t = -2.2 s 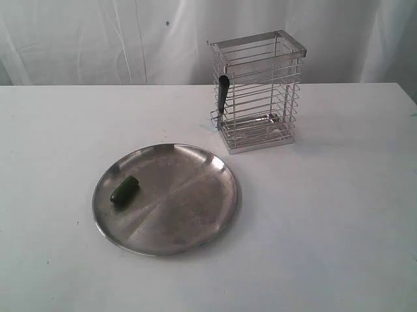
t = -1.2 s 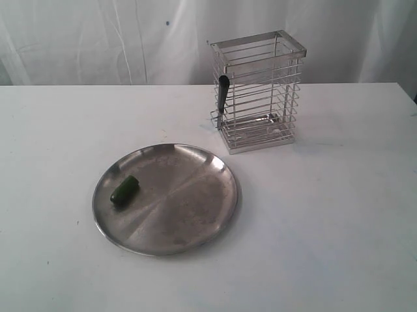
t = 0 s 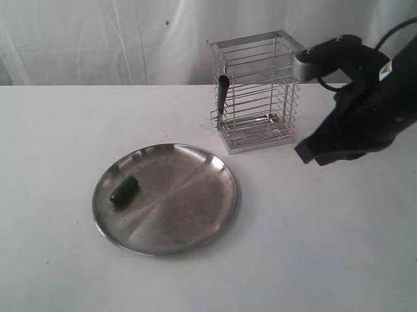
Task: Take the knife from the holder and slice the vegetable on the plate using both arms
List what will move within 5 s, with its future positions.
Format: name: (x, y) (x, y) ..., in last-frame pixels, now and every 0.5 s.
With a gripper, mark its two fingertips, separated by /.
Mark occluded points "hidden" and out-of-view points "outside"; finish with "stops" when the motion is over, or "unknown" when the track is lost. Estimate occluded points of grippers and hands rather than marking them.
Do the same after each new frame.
black knife: (222, 102) (222, 102) (222, 102) (221, 101) (220, 100) (222, 97) (230, 81) (234, 49) (178, 31) (194, 82) (205, 122)
robot's right gripper: (317, 161)/(317, 161) (266, 101)/(266, 101) (242, 91)/(256, 85) (210, 78)/(232, 72) (210, 86)/(232, 81) (218, 92)/(230, 89) (230, 57)/(241, 54) (246, 16)/(259, 14) outside (226, 74)/(237, 81) (244, 144)/(255, 150)

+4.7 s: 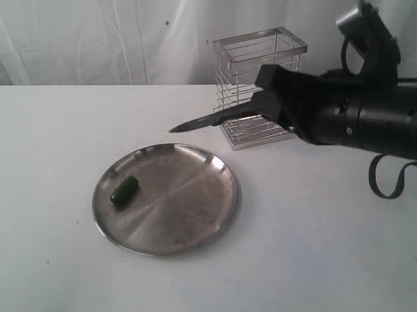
black knife: (220, 117) (196, 125) (182, 121) (190, 113) (188, 112) (211, 131) (199, 143) (191, 167) (194, 196) (196, 204) (196, 207)
robot's right gripper: (248, 107)/(258, 114) (225, 136)/(235, 142) (199, 103)/(208, 110) (217, 107)/(226, 104) (203, 100)/(213, 95) (228, 117)/(239, 116) (230, 136)/(237, 144) (223, 174)/(228, 182) (224, 206)/(229, 213) (224, 212)/(229, 220) (224, 216)/(236, 233)

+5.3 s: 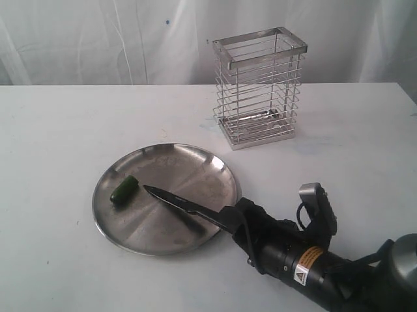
black knife: (195, 209) (196, 218) (196, 218) (196, 218) (196, 218) (196, 218) (196, 218) (196, 218) (199, 215) (212, 203) (227, 191)
robot's right gripper: (219, 217)/(233, 238) (229, 237)/(256, 253) (270, 220)/(305, 226) (226, 191)/(247, 193) (225, 215)/(249, 217) (218, 222)/(240, 226) (217, 239)/(240, 244) (205, 245)/(227, 252) (212, 255)/(219, 258) (221, 234)/(229, 236) (258, 248)/(267, 241)

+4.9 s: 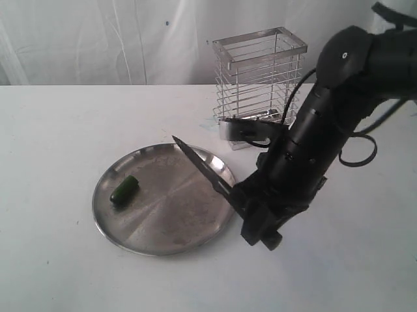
black knife: (224, 189) (237, 198) (212, 162) (225, 174) (241, 160) (241, 159) (240, 157) (240, 157) (241, 158) (243, 162) (247, 169)
green cucumber piece: (124, 190) (124, 190) (124, 190) (124, 190) hidden hidden (124, 190) (128, 186) (155, 183) (182, 184) (174, 184)
robot's left gripper: outside outside outside (92, 152)/(94, 153) (140, 191)/(142, 193) (105, 168)/(130, 188) (114, 183)/(138, 198) (119, 195)/(133, 205) (147, 187)/(154, 202) (169, 169)/(174, 185) (168, 189)/(173, 204)
robot's right gripper: (248, 245)/(257, 241) (271, 250)/(280, 241) (243, 211)/(251, 204) (256, 219)/(265, 211) (260, 209)/(270, 204) (260, 207)/(270, 203) (259, 206)/(269, 202) (259, 206)/(269, 202) (259, 205)/(269, 201) (262, 212)/(272, 208) (267, 221)/(277, 217)

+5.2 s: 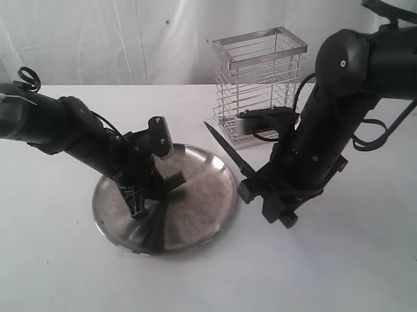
black knife: (248, 172) (246, 165) (247, 168) (228, 178) (208, 188) (201, 198) (201, 202) stops
robot's left gripper: (165, 183)/(170, 198) (165, 185)/(171, 202) (163, 177)/(174, 200) (157, 127)/(159, 128) (176, 119)/(176, 119) (183, 126)/(184, 125) (184, 135)/(185, 134) (185, 135)/(185, 135) (191, 138)/(192, 138) stops
robot's right gripper: (266, 220)/(276, 216) (262, 213)/(272, 209) (263, 216)/(274, 213) (231, 243)/(243, 240) (217, 238)/(230, 236) (212, 255)/(224, 252) (211, 244)/(223, 241) (212, 245)/(224, 243) stops

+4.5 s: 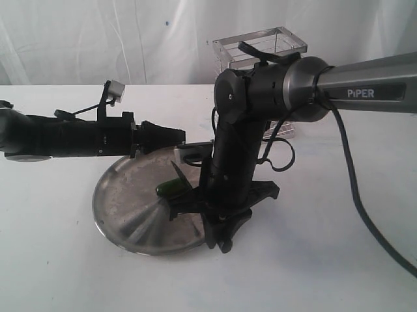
black knife: (199, 205) (200, 203) (200, 202) (200, 202) (200, 203) (199, 204) (198, 208) (198, 211) (198, 212) (200, 213) (201, 215)
robot's left gripper: (191, 139)/(191, 139) (189, 141)/(190, 140) (190, 151)/(190, 151) (192, 161)/(193, 161) (190, 165)/(191, 165) (183, 172)/(184, 172) (177, 177)/(179, 177) (175, 151)/(176, 151) (183, 154)/(184, 153) (184, 167)/(185, 167) (177, 187)/(179, 187)

